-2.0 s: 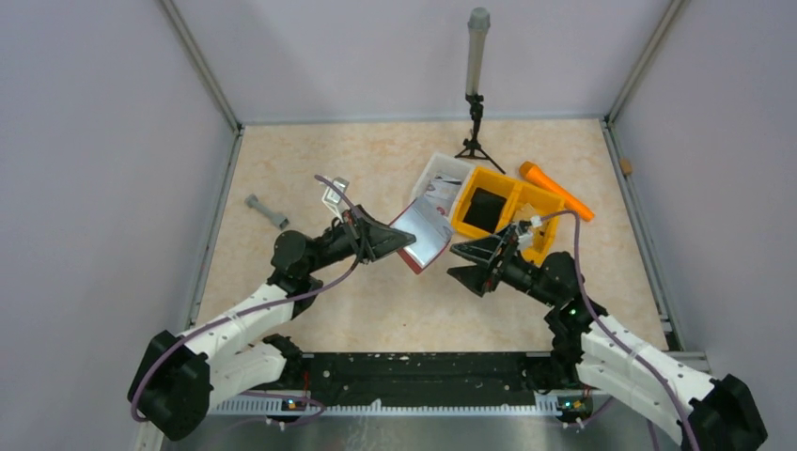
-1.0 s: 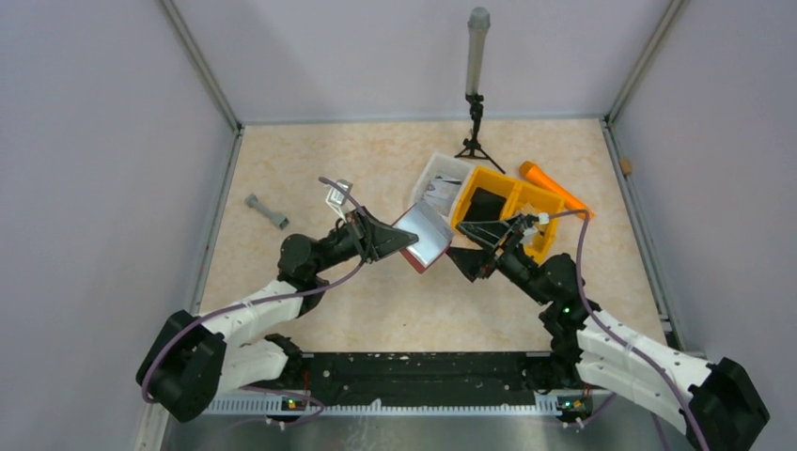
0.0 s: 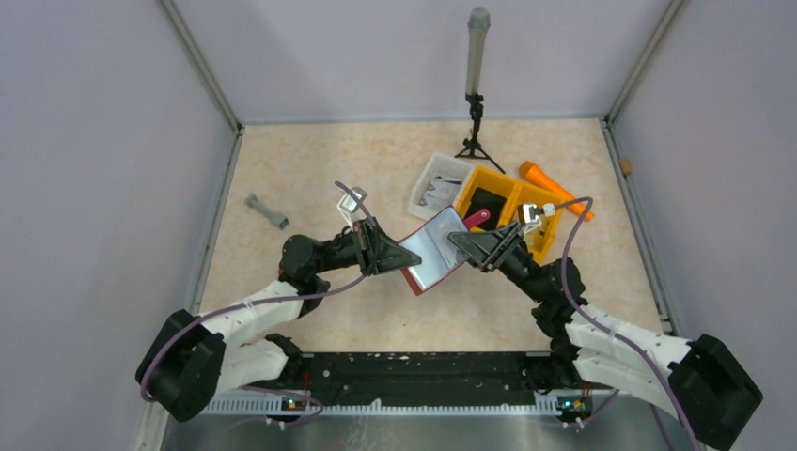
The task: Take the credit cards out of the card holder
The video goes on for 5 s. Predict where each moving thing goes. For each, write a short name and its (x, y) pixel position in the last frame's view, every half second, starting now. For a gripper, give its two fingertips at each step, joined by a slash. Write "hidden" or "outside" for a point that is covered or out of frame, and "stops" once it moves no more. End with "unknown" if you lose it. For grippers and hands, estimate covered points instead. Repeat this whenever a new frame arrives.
red card holder: (435, 250) (436, 260) (435, 268) (432, 264) (440, 261) (440, 259) (439, 263) stops
silver patterned credit card: (448, 238) (451, 250) (450, 260) (448, 259) (453, 257) (453, 254) (453, 259) (455, 261) (456, 258) (455, 263) (453, 264)
robot's left gripper: (420, 258)/(420, 258) (419, 268)/(419, 268) (418, 274)/(418, 274) (408, 260)/(410, 261) (381, 253)/(387, 254) (438, 269)/(438, 269) (438, 261)/(440, 261) (439, 264)/(443, 264) (442, 259)/(442, 259) (436, 261)/(436, 261) (431, 262)/(431, 262)
robot's right gripper: (452, 233)/(448, 235) (446, 251)/(447, 250) (449, 258)/(450, 256) (447, 256)/(448, 256) (453, 254)/(454, 254) (450, 253)/(451, 253) (451, 257)/(451, 257) stops

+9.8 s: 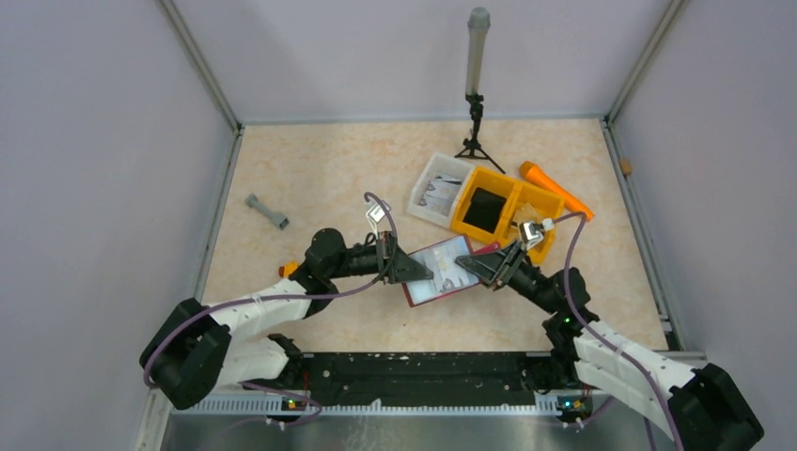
red card holder: (440, 270) (447, 267) (469, 252) (529, 216) (566, 198) (578, 196) (584, 196) (586, 197) (565, 203) (501, 225) (459, 248)
silver patterned credit card: (445, 269) (439, 267) (431, 264) (431, 238) (443, 198) (452, 181) (453, 181) (451, 184) (447, 187) stops
robot's left gripper: (433, 274)/(433, 274) (428, 273)/(428, 273) (419, 271)/(419, 271) (423, 239)/(423, 239) (441, 189)/(441, 189) (447, 167)/(447, 167) (452, 177)/(452, 177) (447, 183)/(449, 178) (433, 202)/(441, 189) (417, 225)/(435, 220) (418, 244)/(424, 250)
robot's right gripper: (458, 258)/(457, 259) (467, 255)/(467, 255) (479, 246)/(479, 246) (542, 211)/(543, 211) (585, 198)/(585, 198) (596, 198)/(596, 198) (601, 199)/(601, 199) (602, 200)/(602, 200) (590, 202)/(591, 202) (520, 220)/(520, 220) (478, 242)/(478, 242)

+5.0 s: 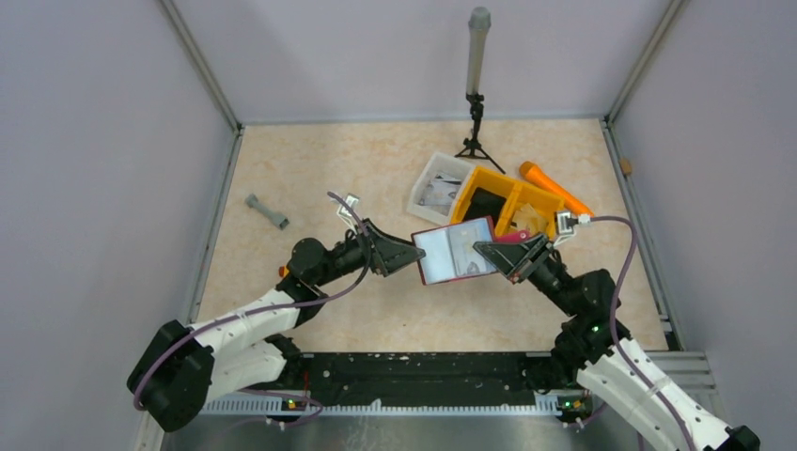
red card holder: (456, 250) (445, 250) (436, 250) (435, 254) (437, 257) (442, 255) (445, 255) (448, 254) (446, 254) (442, 256) (437, 260)
credit card with dark stripe: hidden hidden hidden hidden (450, 253) (432, 259) (430, 259) (430, 257) (428, 258) (425, 260) (423, 263)
robot's left gripper: (418, 245)/(424, 251) (425, 252)/(425, 252) (414, 251)/(414, 251) (415, 254)/(415, 254) (423, 256)/(423, 256) (426, 255)/(426, 255) (425, 255)/(425, 255) (418, 253)/(421, 257) (423, 259)/(423, 259) (419, 261)/(419, 261) (419, 264)/(419, 264)
robot's right gripper: (477, 242)/(477, 242) (469, 243)/(469, 243) (474, 248)/(474, 248) (467, 253)/(467, 253) (462, 258)/(462, 258) (463, 257)/(464, 257) (462, 258)/(462, 258) (468, 257)/(468, 257) (466, 258)/(466, 258) (468, 255)/(474, 254) (478, 257)/(487, 252)

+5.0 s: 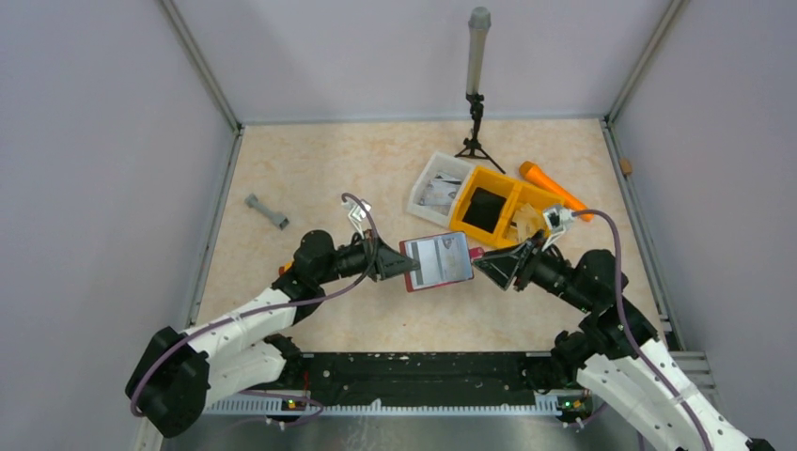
robot's right gripper: (475, 259)/(483, 254) (448, 275)/(452, 271) (441, 277)/(445, 274) (444, 266)/(444, 264) (448, 261)/(448, 261) stops

